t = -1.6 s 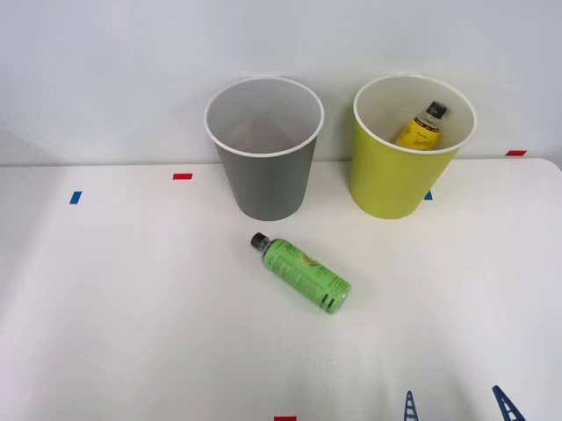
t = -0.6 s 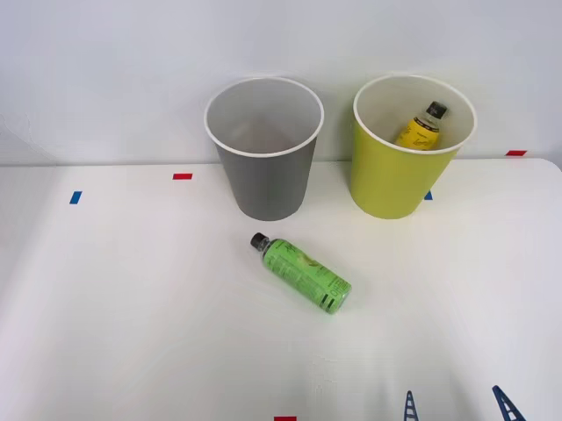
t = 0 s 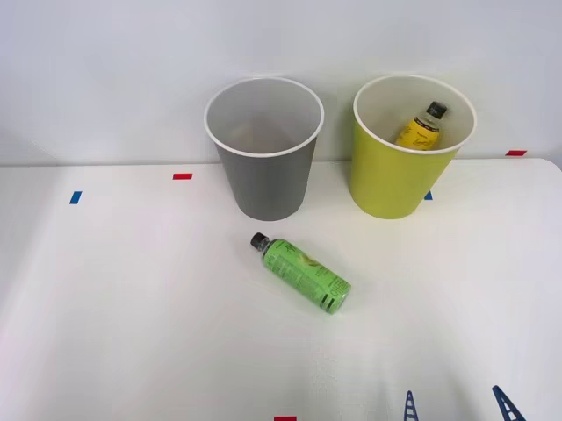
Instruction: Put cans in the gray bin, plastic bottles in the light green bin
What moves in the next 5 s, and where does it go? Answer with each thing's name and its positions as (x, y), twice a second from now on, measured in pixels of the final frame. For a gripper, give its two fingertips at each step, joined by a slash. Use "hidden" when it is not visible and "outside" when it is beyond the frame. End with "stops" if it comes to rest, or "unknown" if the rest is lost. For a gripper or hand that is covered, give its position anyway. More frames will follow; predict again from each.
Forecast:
robot's right gripper: (414, 396)/(493, 392) (414, 396)/(493, 392) (414, 396)/(493, 392) (414, 396)/(493, 392) (408, 393)/(487, 385) (392, 374)/(458, 338) (360, 337)/(408, 290) (339, 317)/(376, 267) (301, 294)/(342, 246) (298, 293)/(335, 249) (291, 287)/(328, 248)

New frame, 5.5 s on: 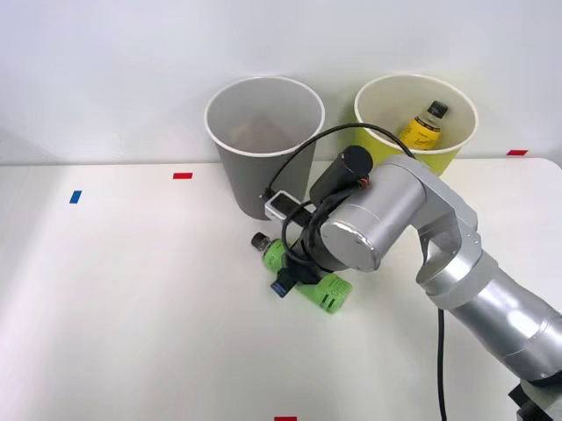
green-labeled plastic bottle: (303, 275) (303, 275) (303, 275) (303, 275) (303, 275) (303, 275) (304, 277) (309, 268) (332, 254) (357, 216) (396, 146)
robot's right gripper: (280, 283)/(315, 246) (272, 281)/(306, 244) (273, 280)/(306, 244) (276, 282)/(309, 244) (278, 284)/(310, 247) (273, 284)/(302, 251) (288, 273)/(294, 266) (288, 262)/(295, 255) (308, 245)/(316, 238) (324, 205)/(335, 199) (375, 127)/(387, 122)

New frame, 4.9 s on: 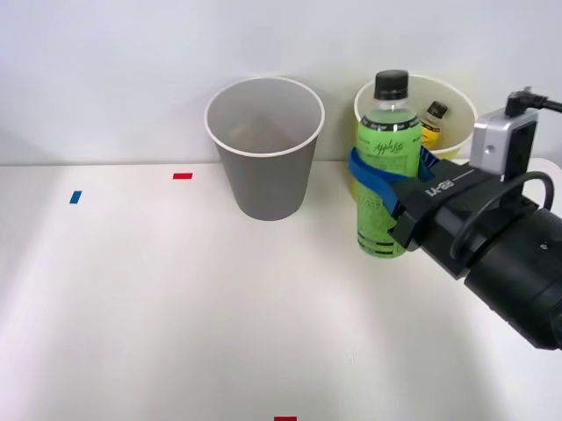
green-labeled plastic bottle: (386, 168) (424, 84) (433, 43) (429, 25) (420, 36) (409, 59) (395, 146) stops
yellow-labeled plastic bottle: (412, 146) (412, 146) (412, 146) (412, 146) (412, 146) (412, 147) (417, 162) stops
robot's right gripper: (359, 153)/(371, 148) (406, 52)/(419, 49) (421, 3)/(432, 3) outside (407, 9)/(418, 9) (392, 12)/(433, 10) (388, 8)/(451, 3) (416, 50)/(490, 39) (445, 134)/(523, 126) (452, 227)/(526, 224) (448, 265)/(523, 263)

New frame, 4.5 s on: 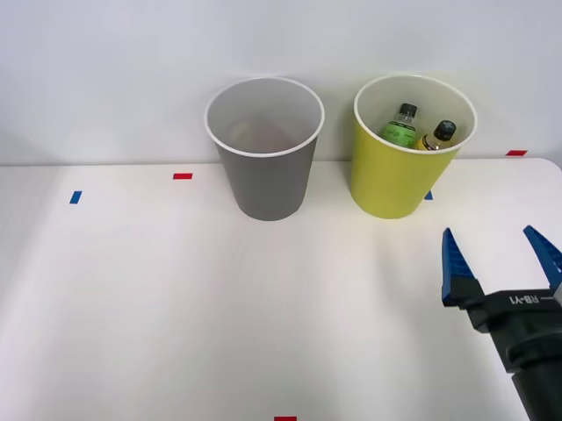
robot's right gripper: (452, 231)/(526, 229) (449, 267)/(523, 265) (452, 295)/(531, 291) (442, 337)/(521, 332) (411, 367)/(489, 357) (409, 373)/(487, 367) (414, 372)/(493, 367) stops

